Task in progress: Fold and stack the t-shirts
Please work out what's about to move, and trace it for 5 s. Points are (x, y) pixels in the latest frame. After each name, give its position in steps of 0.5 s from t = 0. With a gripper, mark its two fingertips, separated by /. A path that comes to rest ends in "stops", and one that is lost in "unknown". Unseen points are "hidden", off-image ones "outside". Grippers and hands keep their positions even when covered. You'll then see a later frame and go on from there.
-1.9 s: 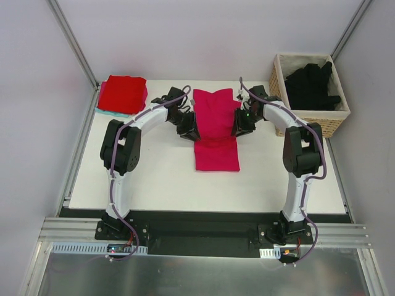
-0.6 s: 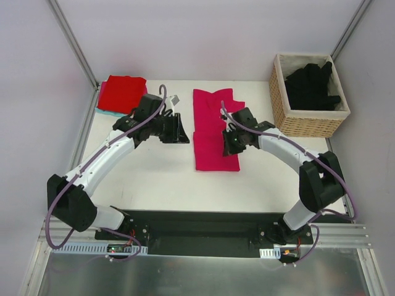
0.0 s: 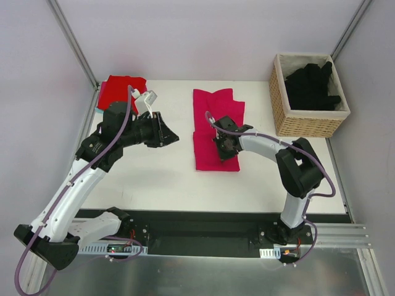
magenta t-shirt: (217, 130) (215, 135) (214, 149) (214, 161) stops
robot's left gripper: (176, 137)/(178, 137) (170, 138)/(173, 138) (167, 139)/(170, 139) (165, 140)/(168, 140) (166, 141)/(169, 141) (167, 174)/(172, 173) (169, 186)/(176, 184) (176, 187)/(183, 185) stops
robot's right gripper: (222, 160)/(222, 160) (214, 163)/(214, 163) (210, 185)/(210, 185) (217, 196)/(217, 196) (215, 183)/(215, 183) (232, 176)/(237, 176) (237, 201)/(242, 202) (236, 205)/(242, 206) (234, 204)/(240, 205) (232, 200)/(236, 201) (233, 198)/(239, 199)

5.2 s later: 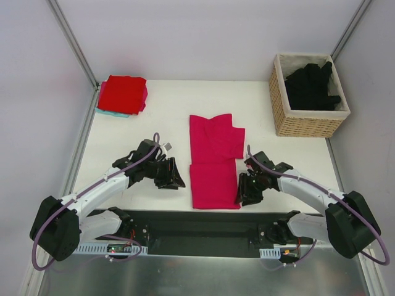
magenta t-shirt: (215, 162) (215, 162) (215, 162) (215, 162) (215, 162) (215, 162) (215, 162) (213, 162) (213, 167) (212, 172) (213, 166)
robot's left gripper: (178, 187)/(185, 185) (179, 189)/(185, 187) (180, 196)/(186, 194) (186, 201)/(194, 199) (190, 199)/(197, 198) (191, 201)/(198, 199) (196, 202)/(198, 201) (196, 202)/(196, 202) (192, 205)/(192, 205) (188, 209)/(188, 209) (193, 196)/(194, 196)
robot's right gripper: (235, 203)/(242, 204) (234, 205)/(240, 207) (231, 203)/(237, 205) (232, 203)/(237, 204) (233, 203)/(238, 204) (232, 201)/(237, 202) (231, 200)/(235, 200) (232, 197)/(232, 197) (230, 206)/(230, 206) (231, 212)/(231, 212) (235, 191)/(235, 191)

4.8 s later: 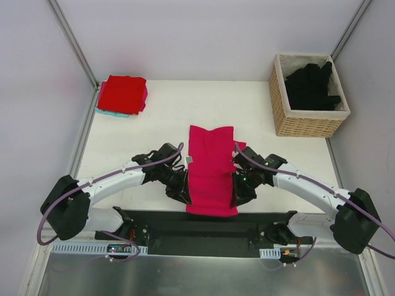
magenta t-shirt: (213, 171) (214, 159) (215, 154) (216, 150) (216, 145) (217, 140) (217, 137) (216, 136) stops
robot's left gripper: (191, 203)/(192, 203) (194, 185)/(194, 185) (196, 163)/(196, 163) (200, 157)/(201, 156) (197, 149)/(198, 149) (200, 143)/(200, 143) (199, 142)/(200, 142) (195, 138)/(199, 136) (183, 117)/(192, 112) (177, 124)/(184, 121) (171, 131)/(178, 128)
robot's right gripper: (232, 206)/(232, 206) (234, 178)/(234, 178) (230, 154)/(230, 154) (231, 148)/(231, 148) (232, 141)/(232, 141) (231, 133)/(231, 133) (232, 133)/(232, 133) (225, 126)/(229, 127) (230, 86)/(237, 86) (223, 124)/(224, 124) (211, 134)/(211, 134)

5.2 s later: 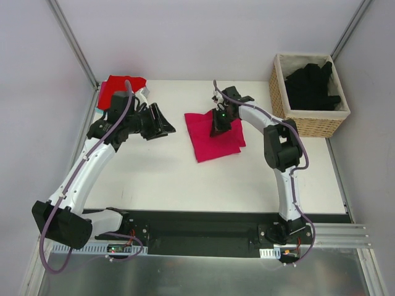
magenta t-shirt: (215, 134) (214, 133) (214, 134) (214, 147) (217, 172) (221, 180) stops
robot's left gripper: (168, 133)/(175, 130) (166, 138)/(172, 135) (164, 140)/(170, 137) (163, 141)/(169, 138) (165, 143)/(170, 140) (167, 145)/(172, 143) (173, 154)/(178, 152) (197, 178)/(202, 178) (213, 187)/(213, 187) (202, 187)/(202, 187) (197, 183)/(197, 183)
robot's right gripper: (211, 136)/(211, 136) (208, 126)/(208, 126) (206, 126)/(206, 126) (208, 144)/(208, 144) (212, 176)/(212, 176) (220, 177)/(220, 177) (234, 168)/(234, 168) (240, 181)/(240, 181) (239, 181)/(239, 181) (242, 180)/(242, 180) (246, 182)/(246, 182)

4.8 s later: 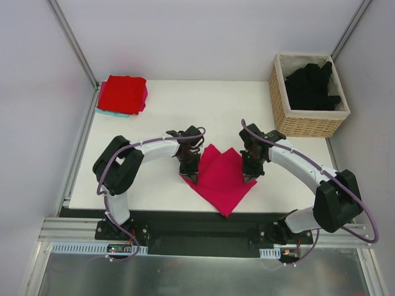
robot's left gripper: (197, 183)/(197, 183) (201, 155)/(201, 155) (181, 145)/(182, 145) (164, 141)/(165, 141) (164, 146)/(165, 146) (166, 146)/(167, 146) (165, 145)/(165, 145) (161, 144)/(162, 144) (154, 142)/(154, 142) (159, 144)/(160, 144) (169, 175)/(170, 175)
robot's right gripper: (245, 181)/(245, 181) (246, 181)/(246, 181) (230, 188)/(230, 188) (219, 191)/(219, 191) (218, 199)/(218, 199) (229, 181)/(229, 181) (218, 183)/(218, 183) (211, 187)/(211, 187) (225, 171)/(225, 171) (228, 152)/(228, 152) (244, 193)/(244, 193)

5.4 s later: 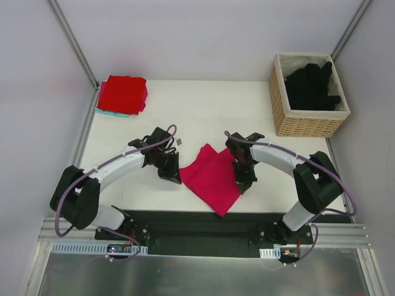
magenta t-shirt: (215, 178) (215, 178) (215, 178) (215, 178) (210, 171) stops
robot's left gripper: (181, 182)/(181, 182) (190, 175)/(190, 175) (190, 176)/(191, 176) (190, 180)/(191, 180) (186, 187)/(186, 187) (189, 178)/(189, 178) (180, 124)/(180, 124) (161, 127)/(171, 127) (145, 130)/(159, 130) (151, 137)/(163, 136) (153, 139)/(165, 138)
robot's right gripper: (242, 193)/(242, 193) (242, 189)/(242, 189) (245, 183)/(245, 183) (245, 182)/(245, 182) (234, 159)/(234, 159) (234, 154)/(234, 154) (240, 140)/(240, 140) (234, 149)/(235, 149) (215, 163)/(216, 163) (207, 165)/(207, 165) (207, 165)/(207, 165)

